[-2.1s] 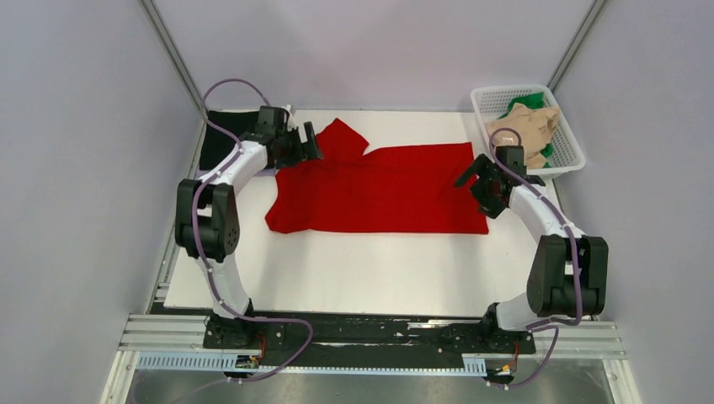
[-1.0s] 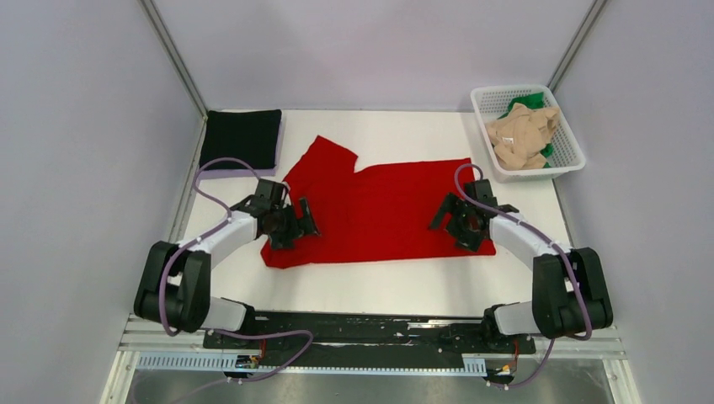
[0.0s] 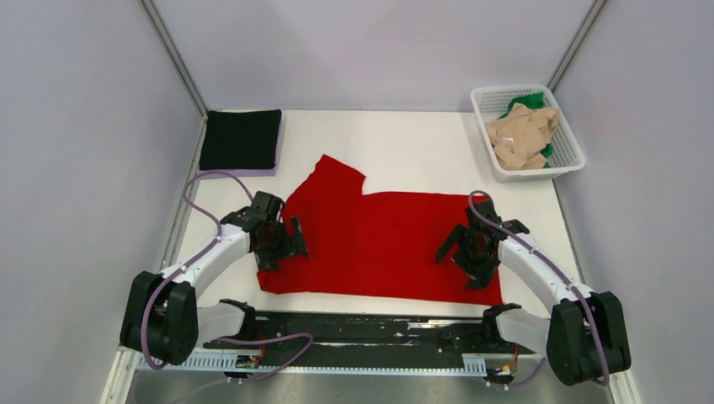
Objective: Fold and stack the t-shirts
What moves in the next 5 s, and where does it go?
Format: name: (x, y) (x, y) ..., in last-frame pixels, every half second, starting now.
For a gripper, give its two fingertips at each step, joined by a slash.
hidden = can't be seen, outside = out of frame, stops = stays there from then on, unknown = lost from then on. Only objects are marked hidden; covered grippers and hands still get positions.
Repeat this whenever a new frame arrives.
red t-shirt: (374, 241) (374, 241) (374, 241) (374, 241) (374, 242) (375, 242) (376, 243) (378, 245) (379, 246) (380, 250) (379, 259)
robot's left gripper: (280, 267)/(308, 256) (292, 177)/(320, 169) (309, 141)/(335, 140) (321, 156)/(335, 158) (331, 161)/(331, 161) (330, 164)/(330, 164) (331, 177)/(331, 177) (324, 184)/(324, 184) (323, 185)/(323, 185) (306, 205)/(306, 205) (297, 234)/(297, 234)
robot's right gripper: (436, 263)/(463, 285) (441, 205)/(469, 224) (446, 206)/(475, 223) (448, 207)/(477, 225) (458, 202)/(486, 219) (462, 183)/(486, 194) (469, 193)/(486, 201) (481, 203)/(486, 205) (480, 203)/(480, 203) (485, 216)/(485, 217) (485, 237)/(486, 237)

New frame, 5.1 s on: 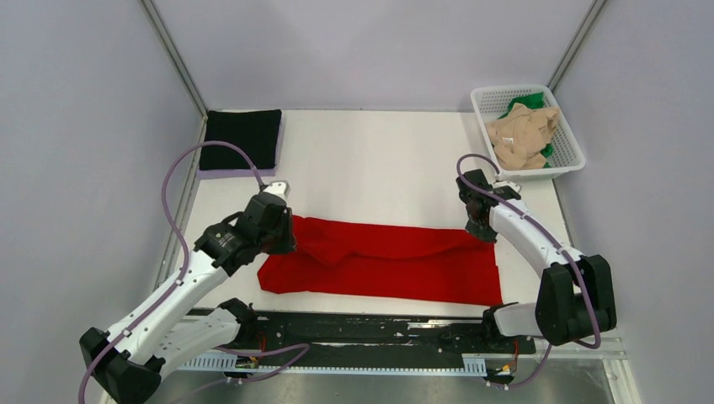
red t-shirt: (379, 261) (379, 261) (381, 259) (390, 243) (385, 217) (382, 198) (382, 198) (382, 198) (382, 198) (382, 198) (381, 204)
robot's left gripper: (295, 241)/(295, 241) (275, 282)/(305, 278) (306, 243)/(335, 234) (331, 191)/(353, 176) (375, 128)/(386, 113) (379, 122)/(393, 111) (381, 116)/(405, 116) (334, 214)/(361, 212) (330, 255)/(356, 253) (358, 284)/(370, 284) (362, 283)/(362, 283)
robot's right gripper: (484, 238)/(486, 239) (475, 245)/(504, 261) (439, 225)/(468, 240) (429, 235)/(458, 248) (377, 263)/(402, 263) (369, 254)/(394, 246) (397, 233)/(421, 231) (376, 273)/(396, 271) (377, 270)/(402, 264) (423, 258)/(446, 266) (423, 273)/(427, 274)

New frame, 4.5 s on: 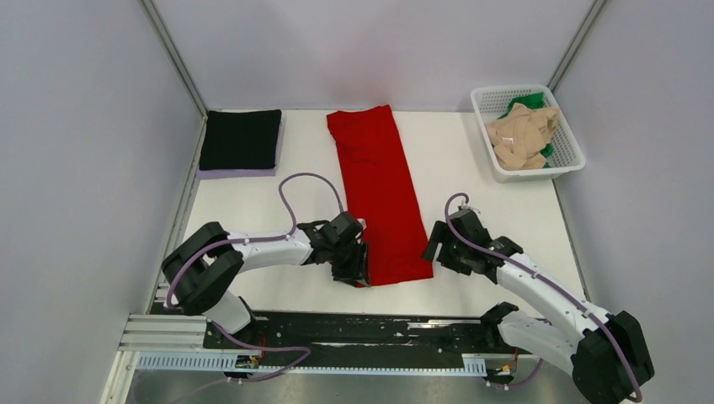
red t-shirt: (382, 198) (381, 204) (381, 210) (380, 205) (379, 185) (379, 180) stops
robot's left gripper: (357, 284)/(370, 284) (362, 283)/(362, 283) (347, 299)/(347, 299) (359, 256)/(359, 256) (359, 197)/(359, 197) (354, 184)/(355, 184) (335, 174)/(359, 167) (310, 215)/(336, 207) (309, 228)/(334, 219) (336, 231)/(351, 227) (348, 229)/(351, 228)
robot's right gripper: (423, 257)/(446, 265) (424, 272)/(429, 274) (418, 302)/(419, 302) (410, 258)/(411, 258) (409, 200)/(410, 200) (411, 184)/(412, 185) (402, 166)/(425, 178) (364, 201)/(387, 204) (361, 156)/(384, 161) (413, 196)/(437, 208) (411, 217)/(425, 224)

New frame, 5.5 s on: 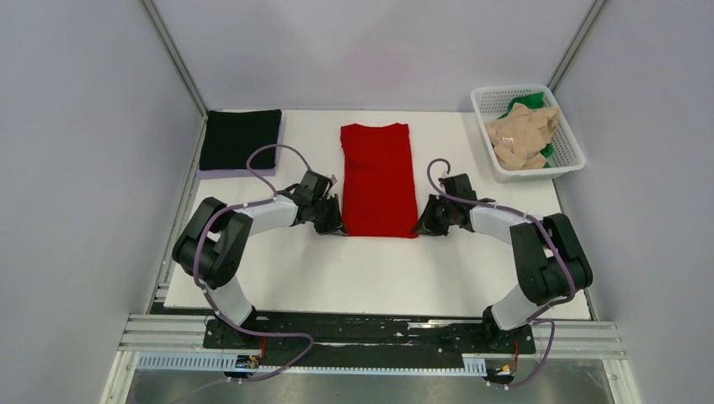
red t-shirt: (378, 181) (367, 208) (366, 192) (365, 185) (364, 182) (364, 182) (363, 182) (361, 182) (361, 184) (363, 188) (360, 192)
robot's left gripper: (347, 234)/(347, 234) (333, 254)/(333, 254) (331, 189)/(331, 189) (328, 162)/(328, 162) (327, 158)/(333, 156) (321, 158)/(343, 148) (335, 161)/(355, 150) (325, 160)/(348, 150) (339, 175)/(360, 166) (336, 209)/(357, 199) (302, 195)/(328, 187)
robot's right gripper: (412, 231)/(413, 231) (408, 248)/(409, 249) (405, 190)/(406, 190) (402, 162)/(402, 162) (398, 152)/(403, 155) (385, 155)/(405, 167) (373, 144)/(389, 157) (377, 142)/(394, 155) (367, 166)/(383, 179) (378, 195)/(394, 209) (389, 186)/(412, 192)

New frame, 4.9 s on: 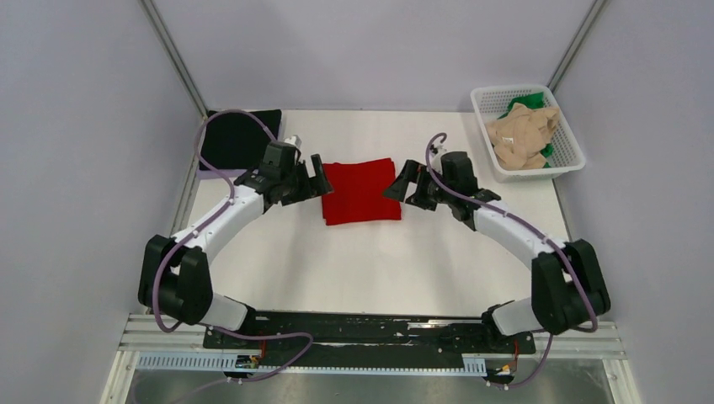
red t-shirt: (360, 192) (360, 191) (359, 190) (315, 164) (272, 138) (261, 128) (257, 127) (251, 139) (248, 138) stops
robot's left gripper: (304, 197)/(331, 189) (313, 198)/(330, 192) (335, 191)/(335, 191) (291, 144)/(291, 144) (250, 117)/(250, 117) (251, 104)/(251, 104) (241, 98)/(241, 98) (225, 118)/(226, 119) (196, 122)/(223, 123) (205, 125)/(235, 116) (259, 198)/(286, 188)
robot's right gripper: (383, 193)/(406, 200) (419, 196)/(445, 206) (433, 203)/(461, 214) (440, 203)/(469, 214) (442, 207)/(471, 218) (442, 207)/(471, 218) (443, 209)/(472, 220) (446, 213)/(476, 225) (447, 212)/(477, 224) (450, 205)/(480, 219) (451, 211)/(480, 226)

